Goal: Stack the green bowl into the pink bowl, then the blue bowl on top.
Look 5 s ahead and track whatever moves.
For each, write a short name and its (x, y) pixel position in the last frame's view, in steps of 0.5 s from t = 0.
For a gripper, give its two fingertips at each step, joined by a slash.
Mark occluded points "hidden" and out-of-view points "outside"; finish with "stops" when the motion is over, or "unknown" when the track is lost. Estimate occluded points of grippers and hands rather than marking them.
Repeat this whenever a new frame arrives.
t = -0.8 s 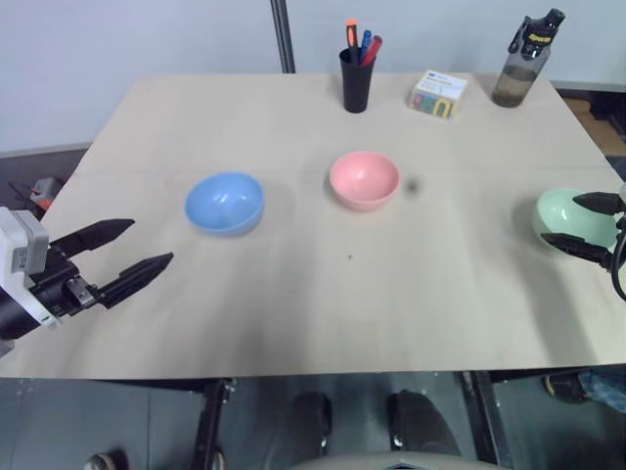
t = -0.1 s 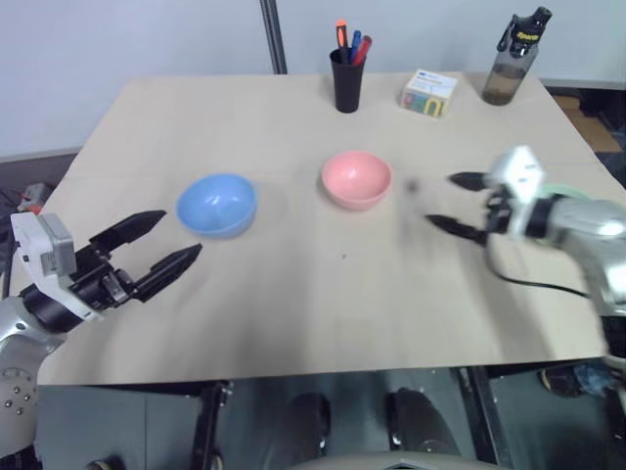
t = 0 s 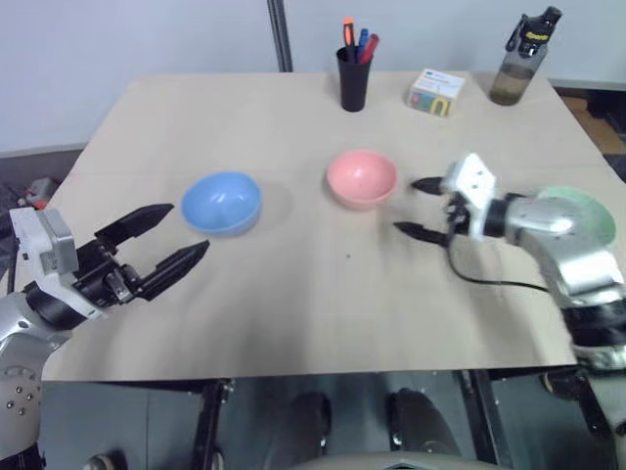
pink bowl: (362, 180) (368, 194) (375, 208) (378, 220) (382, 222) stops
green bowl: (570, 217) (570, 217) (570, 217) (570, 217) (570, 217) (570, 217) (569, 222) (532, 192) (457, 193) (381, 219) (385, 215)
left gripper: (174, 206)/(209, 242) (184, 205)/(223, 241) (194, 204)/(236, 240) (217, 201)/(257, 239) (269, 198)/(298, 242) (303, 196)/(324, 245) (320, 196)/(338, 246) (306, 193)/(329, 238) (273, 189)/(304, 225) (229, 191)/(260, 221) (220, 201)/(238, 227)
right gripper: (410, 184)/(392, 224) (395, 207)/(383, 236) (380, 231)/(373, 247) (387, 239)/(382, 249) (479, 193)/(458, 212) (526, 187)/(500, 201) (536, 216)/(518, 215) (504, 199)/(489, 204) (438, 200)/(426, 220) (362, 202)/(349, 245) (357, 175)/(339, 227)

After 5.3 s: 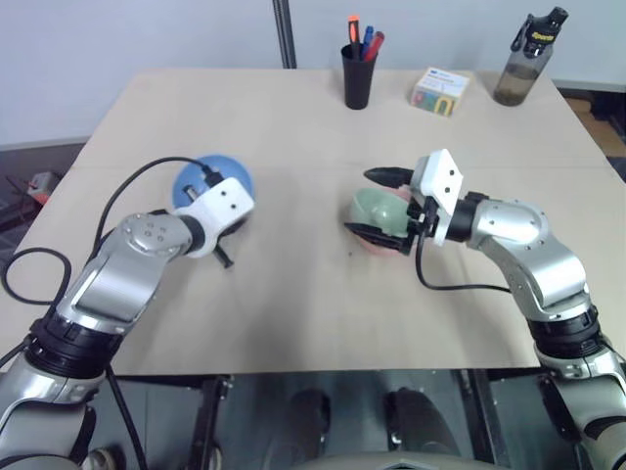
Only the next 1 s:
blue bowl: (213, 190) (315, 189) (400, 198)
left gripper: (221, 203)/(238, 221) (313, 195)/(319, 214) (385, 197)/(382, 216)
right gripper: (363, 173)/(343, 224) (420, 187)/(390, 231) (466, 202)/(426, 241)

